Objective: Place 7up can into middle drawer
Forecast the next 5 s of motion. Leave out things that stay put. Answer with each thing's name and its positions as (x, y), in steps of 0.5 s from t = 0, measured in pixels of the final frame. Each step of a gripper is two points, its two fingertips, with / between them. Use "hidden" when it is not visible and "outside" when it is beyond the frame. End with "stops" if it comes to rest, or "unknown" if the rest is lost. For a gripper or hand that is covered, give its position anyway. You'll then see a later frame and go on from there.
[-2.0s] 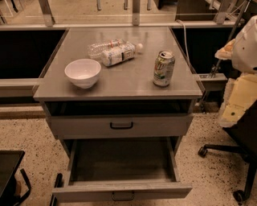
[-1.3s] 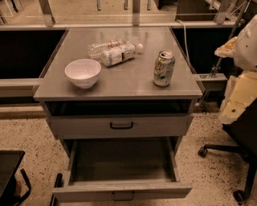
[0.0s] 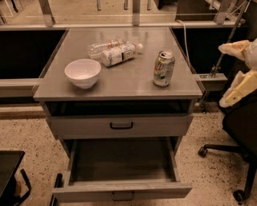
robot gripper with yellow fingers: (219, 48)/(221, 105) (223, 55)/(219, 106) (214, 61)/(210, 107) (199, 66)/(198, 108) (185, 66)/(187, 105) (166, 56)/(168, 95) (160, 53)/(161, 91) (155, 57)/(155, 85) (153, 60)/(152, 82) (154, 60)/(153, 83) (157, 62)/(155, 85)

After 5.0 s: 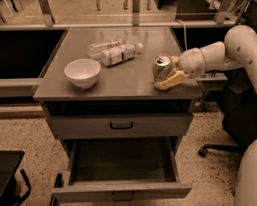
7up can: (163, 72) (177, 79) (186, 104) (187, 127) (181, 129) (174, 131) (171, 136) (162, 154) (147, 169) (133, 174) (133, 171)
robot gripper with yellow fingers: (157, 62)/(155, 85) (171, 68)/(170, 95) (175, 95)/(177, 123) (173, 119)/(177, 145) (169, 120)/(170, 144) (165, 122)/(164, 144) (162, 127)/(161, 148) (153, 145)/(151, 165) (140, 159)/(137, 179) (127, 163)/(125, 185) (128, 161)/(124, 181)

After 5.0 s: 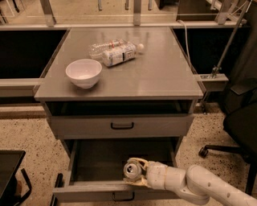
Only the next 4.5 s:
7up can: (133, 171) (131, 164) (129, 161) (125, 162) (115, 166) (114, 167) (109, 170) stops
robot gripper with yellow fingers: (128, 161)/(124, 181) (126, 156)/(123, 173) (125, 153)/(123, 171) (121, 154)/(119, 172) (112, 158)/(112, 177) (111, 159)/(110, 177) (106, 162)/(106, 180) stops

